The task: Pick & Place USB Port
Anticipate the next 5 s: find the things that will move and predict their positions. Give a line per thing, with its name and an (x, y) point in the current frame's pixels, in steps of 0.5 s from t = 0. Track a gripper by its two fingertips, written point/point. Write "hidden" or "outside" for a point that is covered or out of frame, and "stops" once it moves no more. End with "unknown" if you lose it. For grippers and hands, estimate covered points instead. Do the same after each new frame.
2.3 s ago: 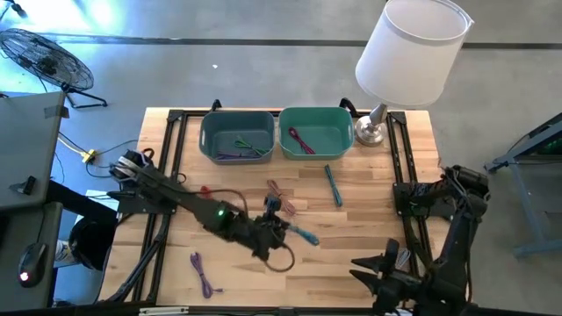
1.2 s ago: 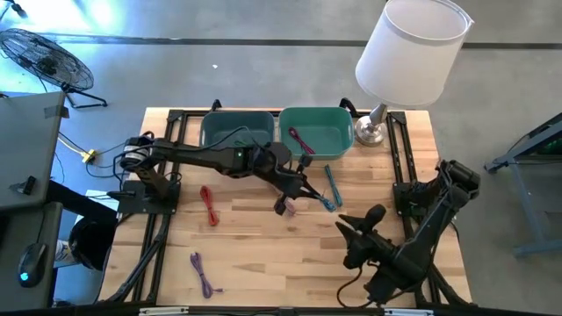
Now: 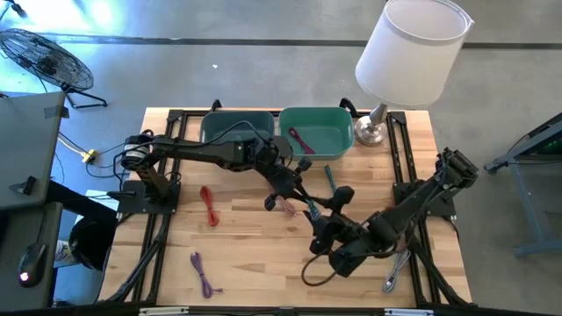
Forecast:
light teal USB cable: (313, 210) (317, 192) (320, 174) hidden hidden hidden (299, 140) stops
robot's left gripper: (310, 201)/(310, 202) (306, 190)/(302, 196) (255, 165)/(253, 172) (231, 161)/(229, 169) (223, 161)/(222, 169) (218, 169)/(217, 176) (209, 171)/(208, 178) (199, 177)/(197, 184) (202, 178)/(200, 185) (207, 178)/(206, 185) (216, 182)/(215, 189)
robot's right gripper: (304, 209)/(310, 197) (306, 200)/(306, 199) (314, 168)/(315, 167) (312, 136)/(313, 135) (305, 135)/(311, 125) (292, 184)/(294, 172) (281, 206)/(282, 194) (286, 203)/(289, 192) (285, 210)/(288, 199) (285, 212)/(287, 205) (294, 207)/(294, 206)

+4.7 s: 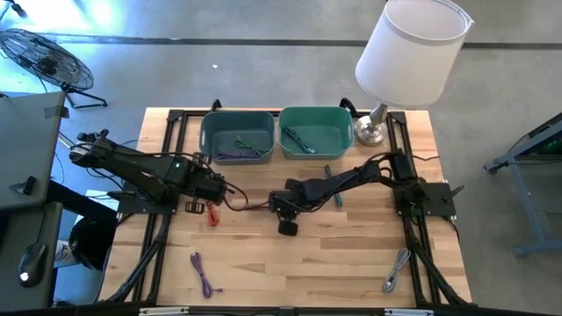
pink USB cable: hidden (281, 206) (289, 214) (283, 215) (277, 215) (271, 213) (266, 211) (262, 200) (253, 163) (250, 158) (246, 153)
robot's left gripper: (208, 178)/(207, 185) (229, 187)/(227, 194) (263, 194)/(261, 201) (272, 210)/(271, 212) (274, 202)/(271, 210) (276, 207)/(272, 217) (277, 207)/(274, 217) (277, 204)/(277, 205) (251, 151)/(251, 152) (239, 136)/(238, 140) (237, 129)/(235, 140)
robot's right gripper: (286, 209)/(286, 208) (300, 208)/(300, 207) (307, 214)/(307, 213) (302, 211)/(302, 211) (297, 213)/(297, 213) (287, 209)/(287, 209) (284, 206)/(284, 206) (283, 206)/(283, 204) (291, 216)/(292, 204) (293, 214)/(295, 202) (297, 212)/(300, 201)

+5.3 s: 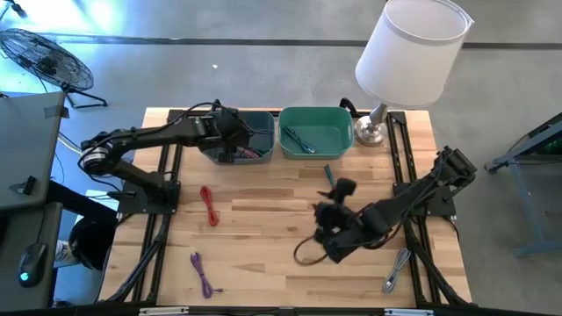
dark teal USB cable: (333, 185) hidden hidden hidden hidden (323, 192) (330, 154) (326, 136) (323, 122) (322, 128) (322, 133)
robot's left gripper: (238, 126)/(237, 138) (267, 159)/(261, 171) (268, 173)/(261, 185) (268, 173)/(261, 186) (265, 176)/(258, 188) (267, 178)/(259, 190) (269, 131)/(265, 144) (256, 88)/(254, 103) (254, 90)/(252, 101) (255, 100)/(253, 111) (246, 119)/(242, 129)
robot's right gripper: (312, 203)/(317, 192) (335, 194)/(342, 185) (344, 197)/(351, 189) (332, 194)/(338, 187) (335, 194)/(338, 191) (331, 198)/(331, 197) (334, 156)/(335, 155) (330, 131)/(331, 130) (323, 127)/(323, 126) (321, 131)/(321, 130) (322, 139)/(325, 129)

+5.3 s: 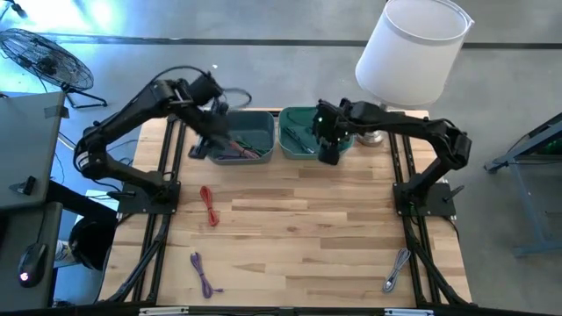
red USB cable: (209, 205) (209, 205) (209, 205) (209, 205) (209, 205) (209, 206) (218, 194) (237, 162) hidden (236, 121) (242, 136)
robot's left gripper: (230, 140)/(226, 149) (218, 178)/(218, 187) (199, 189)/(204, 196) (204, 198)/(211, 203) (206, 203)/(213, 208) (205, 205)/(211, 210) (216, 200)/(216, 200) (232, 173)/(232, 173) (224, 128)/(224, 128) (233, 119)/(233, 119) (240, 131)/(240, 132)
robot's right gripper: (322, 150)/(326, 137) (317, 181)/(319, 166) (332, 198)/(333, 182) (337, 218)/(336, 202) (344, 232)/(341, 215) (347, 238)/(344, 221) (350, 244)/(348, 227) (354, 238)/(355, 221) (346, 232)/(351, 215) (344, 234)/(349, 217) (345, 237)/(351, 220)

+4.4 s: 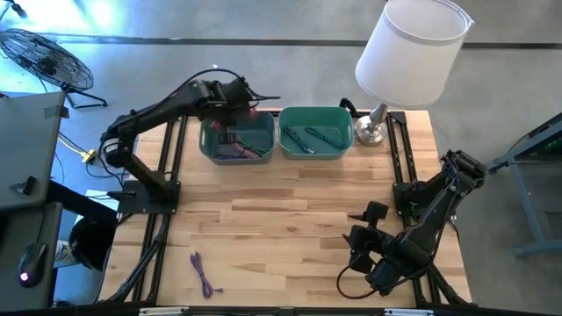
red USB cable: (234, 118) (242, 133) (241, 145) stops
silver USB cable: hidden hidden hidden hidden hidden hidden (396, 269) (375, 260) (355, 250) hidden hidden
robot's left gripper: (232, 118)/(232, 118) (240, 131)/(240, 132) (238, 130)/(237, 135) (249, 154)/(247, 161) (272, 198)/(268, 205) (293, 223)/(289, 231) (301, 229)/(297, 239) (300, 239)/(295, 248) (291, 255)/(286, 265) (261, 225)/(259, 233) (248, 213)/(246, 220)
robot's right gripper: (344, 234)/(350, 217) (344, 235)/(350, 218) (346, 239)/(351, 222) (380, 263)/(379, 245) (405, 286)/(395, 269) (406, 286)/(396, 271) (397, 281)/(391, 270) (391, 271)/(390, 270) (341, 223)/(341, 223) (310, 157)/(310, 157) (304, 130)/(305, 129)

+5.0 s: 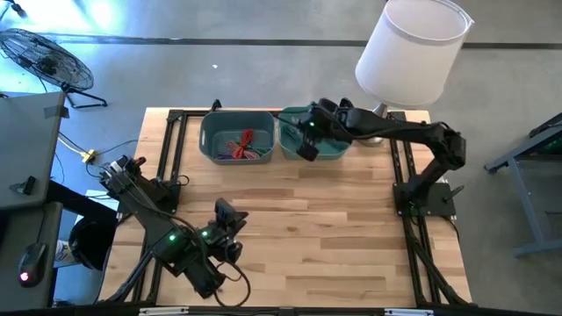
purple USB cable: hidden hidden hidden hidden (203, 275) (211, 270) (239, 247) (254, 190) (250, 155) hidden (255, 151)
robot's left gripper: (248, 213)/(246, 220) (236, 221)/(234, 229) (194, 261)/(191, 271) (192, 273)/(186, 280) (200, 269)/(194, 275) (204, 265)/(203, 267) (243, 249)/(242, 249) (255, 177)/(255, 177) (255, 150)/(255, 150) (243, 140)/(243, 140) (238, 136)/(239, 145)
robot's right gripper: (304, 130)/(305, 129) (298, 142)/(304, 129) (292, 162)/(295, 146) (289, 186)/(290, 168) (290, 204)/(290, 186) (293, 223)/(292, 204) (321, 238)/(319, 223) (347, 243)/(346, 234) (354, 228)/(354, 228) (355, 219)/(355, 219) (351, 213)/(351, 210)

